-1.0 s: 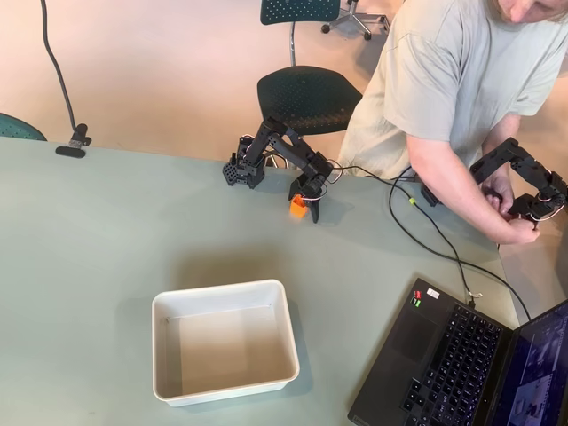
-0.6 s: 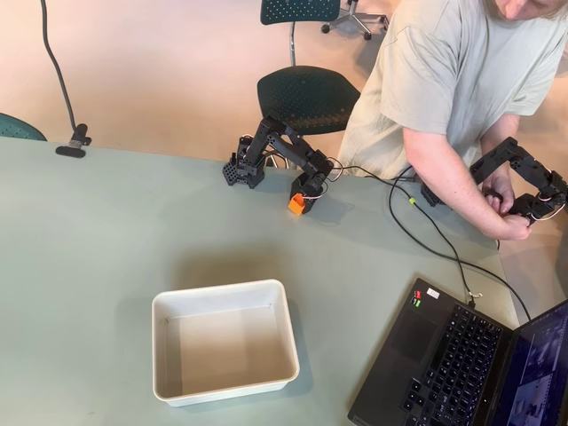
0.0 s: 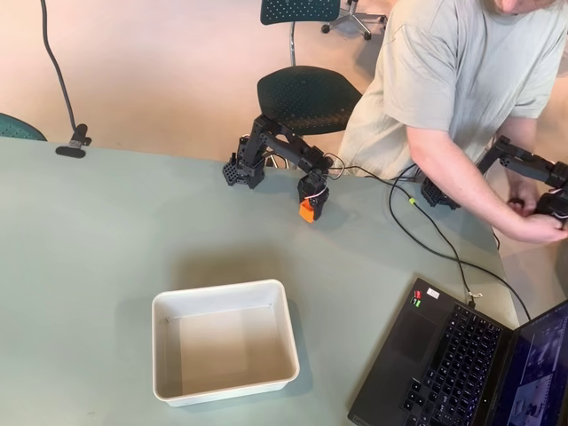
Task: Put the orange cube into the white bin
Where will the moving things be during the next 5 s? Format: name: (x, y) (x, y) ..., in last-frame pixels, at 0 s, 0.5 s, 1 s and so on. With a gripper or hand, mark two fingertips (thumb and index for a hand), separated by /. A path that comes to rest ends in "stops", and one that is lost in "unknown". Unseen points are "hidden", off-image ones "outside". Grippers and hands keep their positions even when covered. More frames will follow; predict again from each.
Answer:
orange cube: (308, 210) (293, 210) (217, 243) (218, 279) (204, 285) (184, 334) (179, 346) stops
black robot gripper: (315, 219)/(304, 206) (294, 218)/(291, 210) (211, 248)/(216, 241) (210, 284)/(217, 276) (217, 288)/(202, 276) (218, 288)/(193, 266) (224, 267)/(197, 249) (245, 201)/(238, 193) (246, 189)/(245, 184) (242, 202)/(242, 195) (241, 217)/(242, 210)
hand on the left: (563, 225)/(566, 233) (566, 213)/(566, 231) (556, 266)/(552, 280) (557, 289)/(556, 302) (554, 286)/(551, 297) (553, 281)/(547, 292) (564, 248)/(559, 262) (559, 196)/(546, 203) (534, 198)/(521, 204) (507, 218)/(494, 223) (491, 231)/(479, 234)
hand on the right: (525, 214)/(514, 208) outside (550, 260)/(541, 269) (550, 283)/(541, 296) (548, 279)/(535, 301) (547, 277)/(530, 302) outside (538, 175)/(529, 182) (518, 182)/(509, 190) (495, 192)/(485, 202) (485, 204)/(472, 209)

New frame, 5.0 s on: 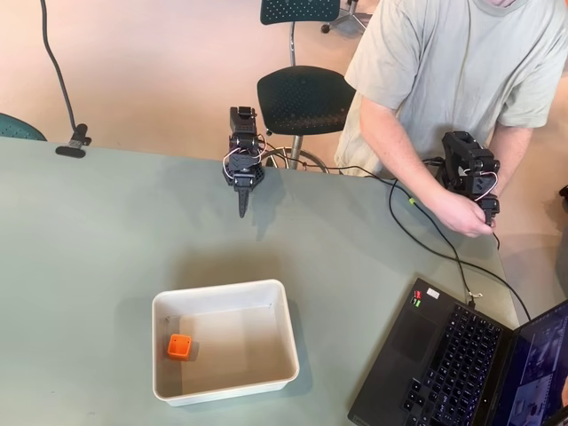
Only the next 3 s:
hand on the left: (491, 231)/(479, 234) (483, 233)/(471, 235) (483, 230)/(479, 239) (480, 229)/(477, 239) (475, 223)/(487, 241) (518, 237)/(532, 270) (441, 174)/(451, 183)
hand on the right: (485, 204)/(472, 209) (483, 208)/(467, 212) (482, 209)/(465, 213) (482, 209)/(463, 215) (480, 212)/(457, 216) (471, 226)/(447, 221) (479, 225)/(450, 226)

